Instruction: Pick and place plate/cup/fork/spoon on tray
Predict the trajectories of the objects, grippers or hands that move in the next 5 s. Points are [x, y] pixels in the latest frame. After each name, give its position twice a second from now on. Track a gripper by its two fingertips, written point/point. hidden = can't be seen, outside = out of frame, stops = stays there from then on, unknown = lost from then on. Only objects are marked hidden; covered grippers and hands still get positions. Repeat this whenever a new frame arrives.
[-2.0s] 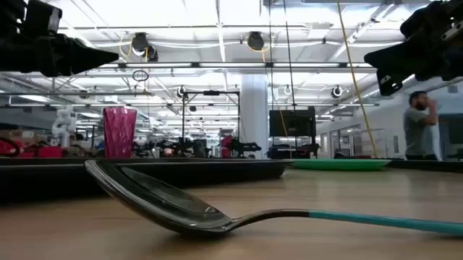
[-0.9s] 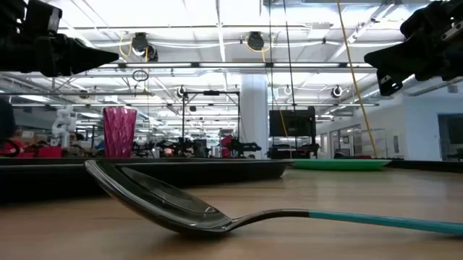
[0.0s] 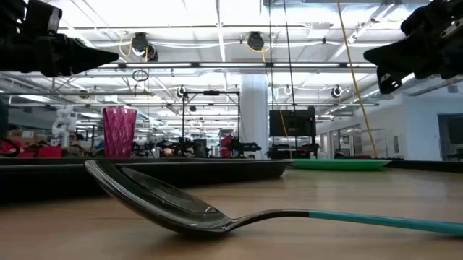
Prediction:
green plate: [340, 164] [340, 164] [340, 164] [340, 164] [340, 164] [340, 164] [340, 164] [338, 163] [335, 161] [331, 159] [315, 145]
robot's left gripper: [119, 57]/[119, 57] [111, 21]/[110, 20] [109, 15]/[110, 15] [127, 45]/[128, 45] [149, 58]/[150, 59] [152, 42]/[153, 42] stops
robot's right gripper: [365, 63]/[365, 63] [351, 24]/[351, 25] [295, 47]/[297, 49] [279, 100]/[282, 98] [343, 136]/[343, 131] [369, 127]/[376, 125] [362, 141]/[360, 138] [362, 158]/[355, 150] [359, 155]/[353, 145] [356, 150]/[353, 144] [349, 146]/[349, 146]

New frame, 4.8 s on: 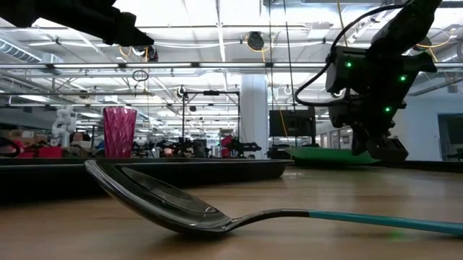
green plate: [333, 156] [287, 129] [208, 129] [145, 136] [121, 145] [115, 146] [115, 161] [116, 165] [122, 165] [131, 165] [139, 165]
black tray: [130, 178] [130, 178] [130, 178] [130, 178] [130, 178] [130, 178] [130, 178] [130, 178] [135, 179] [141, 179] [147, 180]
robot's right gripper: [354, 147]/[354, 147] [319, 113]/[319, 113] [275, 99]/[275, 99] [215, 121]/[215, 121] [204, 136]/[204, 136] [198, 134]/[195, 131] [190, 127]/[183, 114] [239, 146]/[231, 134] [258, 138]/[260, 139] [264, 152]/[267, 155] [293, 172]/[293, 171]

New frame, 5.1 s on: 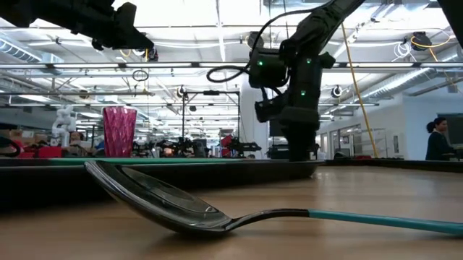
green plate: [140, 165] [181, 165] [222, 165] [236, 164] hidden hidden hidden [234, 165] [230, 165] [221, 165] [218, 165]
black tray: [148, 180] [171, 180] [194, 180] [205, 180] [211, 176] [213, 177] [215, 179] [216, 180] [212, 177] stops
metal spoon with teal handle: [271, 210] [264, 223] [256, 237] [253, 242] stops
robot's left gripper: [153, 46]/[154, 45] [153, 39]/[154, 39] [152, 29]/[154, 28] [152, 26]/[153, 27] [153, 37]/[154, 38] [152, 50]/[152, 50] [148, 61]/[149, 62] [149, 58]/[150, 59] [153, 54]/[154, 55] [153, 58]/[154, 58] [152, 65]/[153, 65]
robot's right gripper: [306, 174]/[305, 172] [344, 161]/[343, 157] [338, 158]/[339, 157] [344, 158]/[344, 158] [361, 162]/[361, 162] [366, 162]/[366, 162] [328, 129]/[340, 129] [318, 160]/[327, 158] [350, 171]/[353, 171] [352, 166]/[356, 166] [369, 168]/[374, 168]

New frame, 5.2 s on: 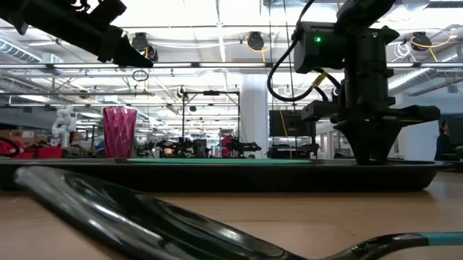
pink textured cup: [119, 138] [119, 138] [119, 138] [119, 138] [119, 138] [119, 138] [119, 138] [119, 138] [118, 135] [118, 128] [127, 121]
robot's left gripper: [153, 65]/[153, 65] [152, 66]/[153, 66] [151, 68]/[152, 68] [151, 66]/[151, 66] [153, 60]/[156, 62] [141, 81]/[144, 84] [111, 86]/[111, 87] [111, 104]/[110, 105] [115, 120]/[114, 122] [113, 106]/[113, 106] [130, 81]/[130, 81]
robot's right gripper: [373, 168]/[378, 168] [364, 158]/[380, 157] [295, 103]/[307, 108] [235, 67]/[243, 68] [243, 80]/[249, 79] [250, 58]/[254, 60] [249, 53]/[252, 59] [252, 61]/[254, 64] [258, 75]/[260, 78] [260, 80]/[263, 83] [261, 81]/[264, 84]

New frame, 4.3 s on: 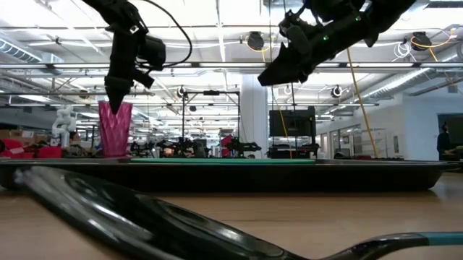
pink textured cup: [115, 131] [123, 124] [132, 116] [139, 116] [146, 129] stops
robot's left gripper: [114, 114]/[114, 114] [123, 88]/[123, 88] [135, 72]/[135, 72] [134, 87]/[134, 86] [143, 95]/[142, 94] [140, 92]/[137, 91] [139, 89]/[135, 87] [143, 66]/[140, 63] [129, 35]/[120, 27] [78, 80]/[58, 72] [3, 100]/outside
robot's right gripper: [260, 80]/[263, 83] [261, 81]/[263, 83] [261, 81]/[264, 84] [261, 81]/[263, 83] [261, 82]/[264, 84] [262, 84]/[265, 86] [262, 84]/[265, 86] [263, 84]/[265, 87] [274, 80]/[277, 82] [275, 73]/[278, 77] [276, 73]/[279, 78]

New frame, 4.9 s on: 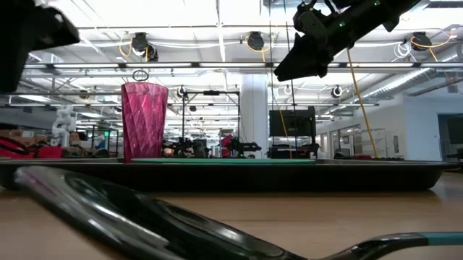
robot's left gripper: [15, 86]/outside [1, 99]/outside [11, 164]/outside [20, 173]/outside [53, 81]/[14, 67] [158, 0]/outside outside outside outside stops
robot's right gripper: [276, 73]/[279, 78] [276, 71]/[278, 75] [276, 71]/[278, 75] [276, 71]/[279, 75] [275, 68]/[277, 73] [263, 40]/[262, 48] [291, 104]/[296, 104] [297, 149]/[299, 145] [300, 156]/[303, 152] [304, 145]/[307, 142] [301, 154]/[304, 151]

